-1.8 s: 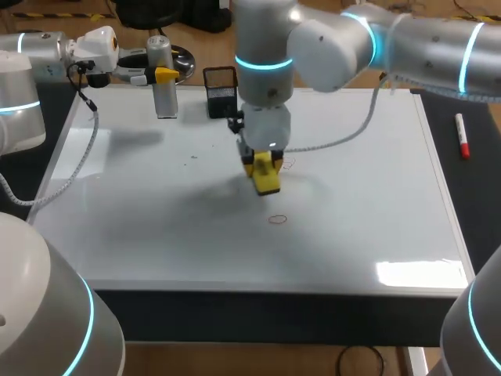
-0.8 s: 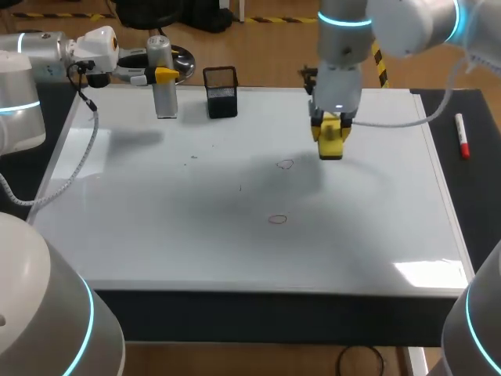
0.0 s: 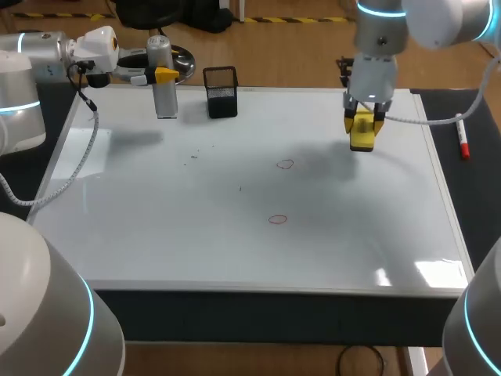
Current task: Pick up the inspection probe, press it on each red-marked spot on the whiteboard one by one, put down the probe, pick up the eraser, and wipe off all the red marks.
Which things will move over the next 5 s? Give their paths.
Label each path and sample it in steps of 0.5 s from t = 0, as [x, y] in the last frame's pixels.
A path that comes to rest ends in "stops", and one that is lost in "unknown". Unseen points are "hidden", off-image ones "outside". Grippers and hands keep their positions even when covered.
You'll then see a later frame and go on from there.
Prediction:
gray cylindrical inspection probe: [163, 78] [163, 78] [163, 76] [203, 82] [246, 100] [281, 119] [287, 130] [287, 134] [288, 135] [289, 136] [285, 128]
robot's left gripper: [173, 62] [173, 62] [173, 61] [211, 67] [268, 87] [294, 106] [299, 118] [301, 123] [301, 126] [302, 126] [303, 122]

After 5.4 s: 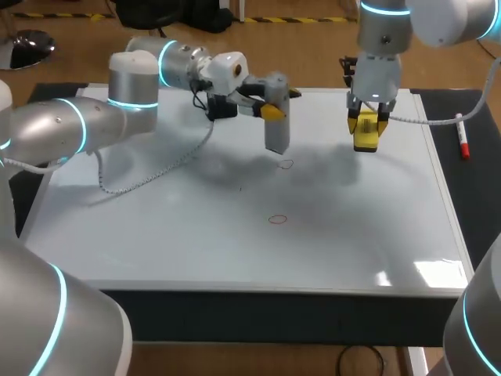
yellow whiteboard eraser: [366, 131] [366, 131] [366, 131] [366, 131] [366, 131] [364, 129] [340, 128] [315, 134] [299, 145] [282, 157] [283, 163]
gray cylindrical inspection probe: [276, 113] [244, 99] [210, 91] [181, 90] [167, 91] stops
robot's left gripper: [289, 102] [256, 86] [220, 76] [190, 78] [174, 77] stops
robot's right gripper: [367, 131] [367, 131] [367, 131] [367, 131] [367, 131] [367, 131] [342, 124] [300, 133] [283, 157] [276, 161] [281, 164]

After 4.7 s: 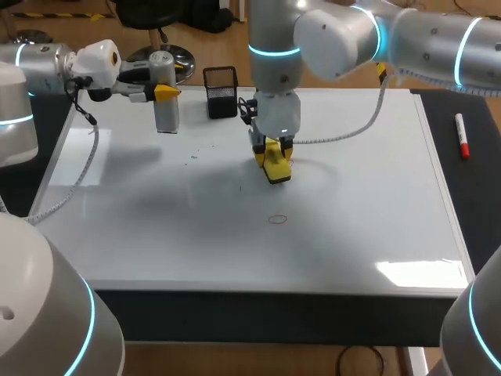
yellow whiteboard eraser: [275, 161] [289, 164] [302, 164] [311, 151] [320, 139] [341, 121] [353, 111] stops
gray cylindrical inspection probe: [164, 92] [164, 92] [164, 92] [164, 92] [164, 92] [164, 92] [164, 92] [164, 92] [166, 94] [175, 104] [211, 139]
robot's left gripper: [175, 78] [175, 78] [175, 78] [175, 78] [175, 78] [175, 78] [175, 78] [175, 78] [175, 78] [185, 88] [224, 126]
robot's right gripper: [274, 161] [286, 167] [305, 167] [315, 165] [314, 140] [343, 118] [358, 107] stops

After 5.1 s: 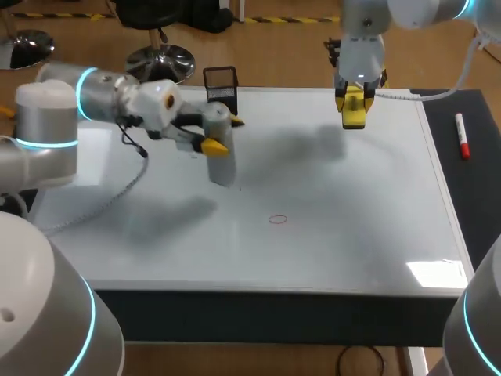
gray cylindrical inspection probe: [219, 145] [255, 173] [274, 184] [278, 189] [278, 189] [275, 183] [248, 156] [210, 128] [184, 111] [178, 110] [173, 108]
robot's left gripper: [232, 134] [270, 164] [289, 175] [294, 181] [293, 181] [291, 176] [264, 149] [219, 114] [190, 93] [182, 94] [181, 94]

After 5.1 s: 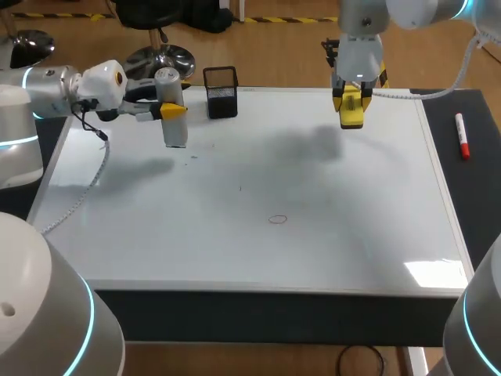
yellow whiteboard eraser: [352, 107] [334, 132] [317, 163] [300, 183] [284, 201] [271, 216] [276, 216] [289, 215] [291, 209] [279, 207] [267, 219]
robot's right gripper: [352, 107] [334, 131] [314, 162] [297, 186] [279, 205] [269, 214] [276, 214] [289, 214] [298, 211] [273, 203] [265, 217]

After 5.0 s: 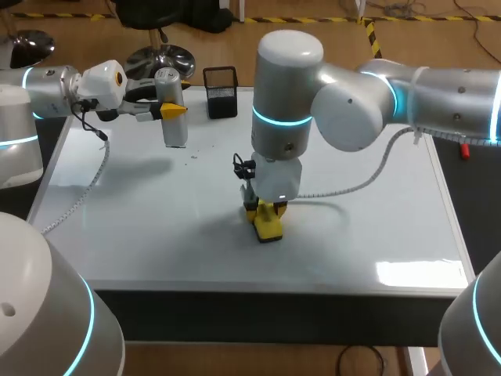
yellow whiteboard eraser: [267, 219] [282, 215] [294, 212] [312, 192] [331, 164] [342, 128] [320, 101] [299, 93] [290, 96] [290, 104] [290, 106]
robot's right gripper: [265, 217] [281, 214] [293, 211] [311, 190] [330, 163] [342, 127] [321, 96] [297, 92] [289, 97] [291, 104] [292, 101]

